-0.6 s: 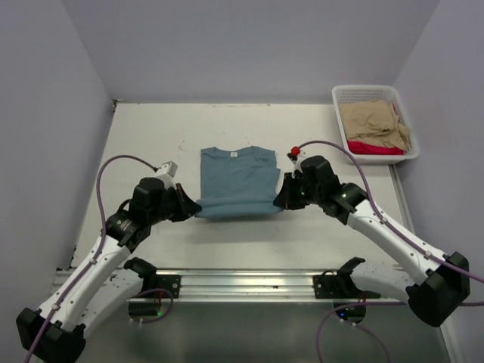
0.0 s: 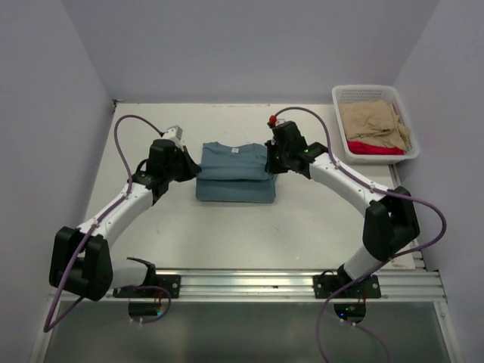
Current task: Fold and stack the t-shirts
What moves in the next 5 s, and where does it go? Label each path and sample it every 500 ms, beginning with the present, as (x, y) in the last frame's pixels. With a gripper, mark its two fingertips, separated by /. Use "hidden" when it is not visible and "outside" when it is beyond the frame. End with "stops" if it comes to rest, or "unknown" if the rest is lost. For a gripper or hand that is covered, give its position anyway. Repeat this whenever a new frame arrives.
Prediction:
blue t-shirt: (236, 172) (237, 160) (237, 150) (237, 150) (235, 149) (234, 145) (233, 150) (217, 150) (175, 141) (146, 135) (137, 126)
robot's left gripper: (199, 169)/(199, 169) (201, 136)/(209, 133) (178, 123)/(195, 113) (187, 155)/(205, 148) (194, 157)/(209, 150) (208, 143)/(223, 138) (227, 149)/(228, 149) (206, 144)/(208, 143) (161, 148)/(162, 147) (133, 147)/(133, 146) (129, 134)/(128, 132)
robot's right gripper: (267, 168)/(267, 168) (259, 130)/(269, 130) (265, 134)/(287, 136) (270, 137)/(270, 137) (256, 154)/(256, 154) (253, 153)/(253, 153) (254, 155)/(254, 155) (265, 151)/(265, 151) (277, 172)/(277, 172) (282, 184)/(282, 184) (285, 192)/(285, 192)

